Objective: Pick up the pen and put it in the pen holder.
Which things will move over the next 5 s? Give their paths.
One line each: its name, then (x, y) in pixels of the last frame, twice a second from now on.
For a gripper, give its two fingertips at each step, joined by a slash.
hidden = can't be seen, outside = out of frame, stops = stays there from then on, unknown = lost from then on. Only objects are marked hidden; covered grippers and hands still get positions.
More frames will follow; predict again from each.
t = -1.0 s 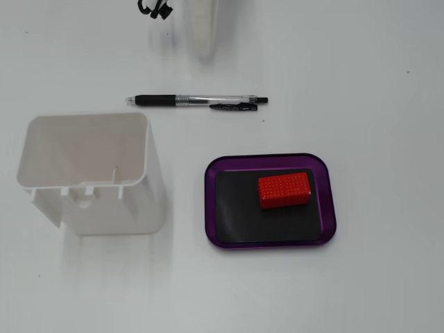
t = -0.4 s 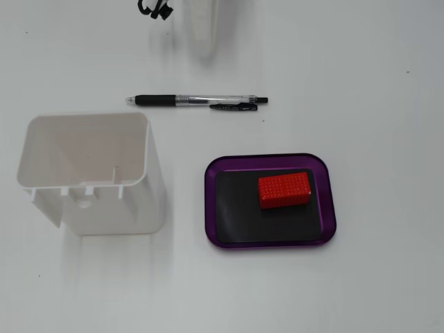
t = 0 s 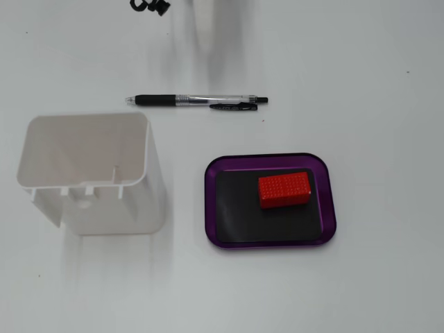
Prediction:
black and clear pen: (197, 101) (197, 101) (197, 101) (199, 97) hidden hidden (126, 150) (128, 169) (127, 179) stops
white robot gripper: (205, 53)/(207, 49) (205, 76)/(206, 65) (205, 117)/(206, 87) (207, 106)/(207, 89) outside outside (116, 155)/(139, 147) (120, 175)/(142, 168) (114, 178)/(146, 169) outside outside

